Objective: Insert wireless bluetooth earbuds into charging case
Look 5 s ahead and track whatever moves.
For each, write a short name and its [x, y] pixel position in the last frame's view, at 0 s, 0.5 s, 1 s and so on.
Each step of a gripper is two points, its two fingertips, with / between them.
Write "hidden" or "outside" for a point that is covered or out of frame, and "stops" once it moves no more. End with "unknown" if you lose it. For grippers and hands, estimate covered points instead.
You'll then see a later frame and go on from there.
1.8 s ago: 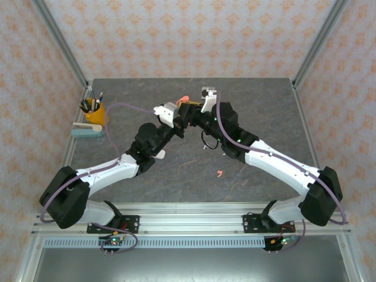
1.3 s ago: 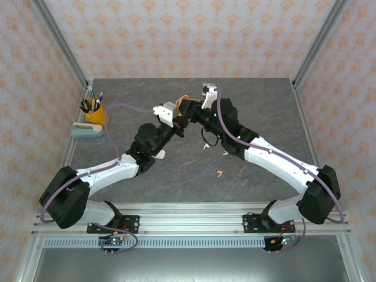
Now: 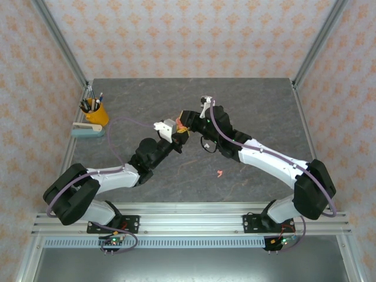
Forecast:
pink charging case: [182, 122] [183, 122] [186, 124] [186, 124] [186, 124] [187, 124] [187, 124] [187, 124] [186, 123] [180, 123] [175, 124]
left gripper: [179, 122]/[186, 127] [180, 123]/[187, 129] [182, 125]/[189, 130] [182, 125]/[190, 131] [183, 125]/[190, 131] [183, 125]/[190, 131] [183, 125]/[190, 131] [183, 125]/[191, 131] [183, 124]/[190, 129] [176, 124]/[184, 129] [170, 125]/[180, 131]
right gripper: [183, 118]/[186, 120] [192, 118]/[194, 120] [196, 127]/[198, 130] [195, 127]/[197, 129] [194, 126]/[196, 128] [193, 125]/[195, 127] [191, 123]/[193, 126] [189, 121]/[192, 124] [210, 125]/[213, 129] [216, 159]/[223, 163] [213, 170]/[225, 175]

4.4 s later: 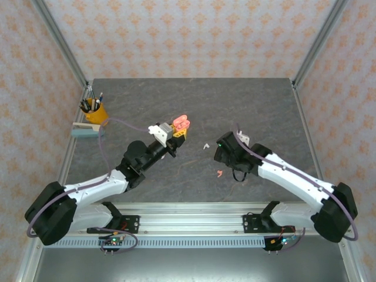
pink earbud: [186, 123] [180, 125] [179, 126] [179, 126] [179, 126] [179, 126] [180, 126] [181, 126] [183, 125] [186, 123] [189, 121]
left gripper: [177, 123]/[186, 129] [170, 125]/[180, 130] [169, 126]/[179, 132] [169, 126]/[179, 132] [169, 126]/[179, 132] [169, 126]/[179, 132] [170, 126]/[179, 132] [171, 126]/[180, 132] [174, 125]/[183, 131] [177, 123]/[186, 129] [181, 120]/[190, 126]
right gripper: [216, 156]/[222, 160] [214, 169]/[226, 175] [212, 172]/[224, 176] [213, 172]/[223, 175] [216, 173]/[222, 175] [217, 173]/[222, 175] [216, 170]/[220, 171] [215, 153]/[219, 155] [211, 129]/[214, 130] [203, 123]/[206, 125] [195, 116]/[198, 119]

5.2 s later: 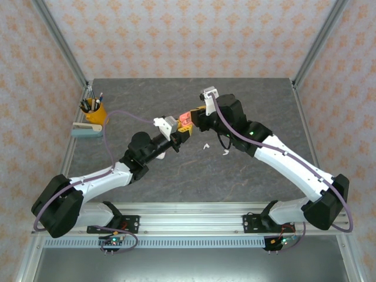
pink charging case: [186, 119] [186, 119] [187, 119] [188, 118] [190, 118] [189, 118] [189, 118] [191, 119] [193, 120] stops
pink earbud: [190, 120] [189, 120] hidden hidden hidden hidden hidden hidden [199, 122] stops
right gripper: [192, 114]/[194, 116] [191, 115]/[193, 117] [190, 116]/[193, 119] [191, 117]/[193, 119] [191, 118]/[194, 120] [191, 118]/[193, 120] [191, 112]/[194, 115] [197, 111]/[200, 113] [205, 110]/[209, 113] stops

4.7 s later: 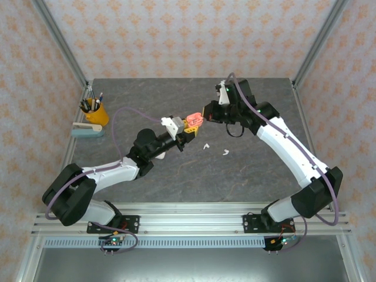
right gripper: [204, 113]/[209, 115] [204, 113]/[209, 115] [204, 113]/[209, 115] [204, 112]/[209, 115] [204, 111]/[209, 114] [208, 104]/[211, 107] [206, 112]/[209, 115] [202, 113]/[205, 116] [202, 113]/[205, 116] [203, 114]/[206, 117] [208, 113]/[211, 117]

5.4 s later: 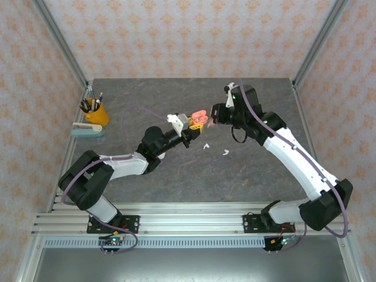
pink charging case: [200, 118] [199, 118] [194, 119] [187, 121] [185, 121] [185, 122] [184, 122] [183, 121] [181, 119] [178, 117] [178, 118]
pink earbud: [211, 123] [217, 177] [220, 184] [220, 184] [220, 184] [219, 184] [211, 174] hidden hidden hidden hidden
pink earbud: [204, 118] [204, 118] [199, 120] [192, 121] [190, 122] [190, 122] [190, 122] [189, 121] [186, 119] [183, 117] [183, 118]
left gripper: [194, 117]/[203, 123] [194, 117]/[203, 123] [188, 119]/[197, 125] [182, 121]/[191, 126] [180, 122]/[190, 127] [179, 122]/[189, 127] [179, 122]/[189, 127] [178, 121]/[188, 127] [176, 120]/[186, 125] [172, 118]/[182, 123] [173, 119]/[183, 123]
right gripper: [211, 112]/[214, 118] [215, 122]/[218, 126] [214, 150]/[220, 153] [213, 175]/[221, 177] [214, 182]/[222, 184] [215, 183]/[222, 184] [209, 172]/[214, 173] [209, 168]/[215, 170] [207, 167]/[214, 169] [204, 169]/[213, 171] [208, 170]/[216, 172]

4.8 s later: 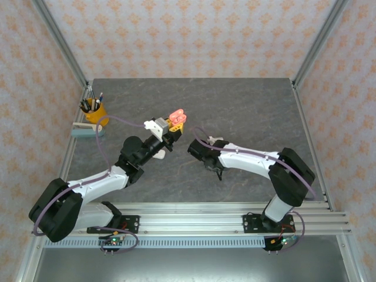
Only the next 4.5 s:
right gripper: [209, 170]/[217, 172] [207, 170]/[215, 171] [208, 170]/[216, 171] [208, 169]/[215, 169] [207, 164]/[213, 166] [205, 159]/[210, 163] [204, 163]/[211, 167] [204, 167]/[211, 170] [201, 169]/[208, 171] [204, 164]/[210, 167]

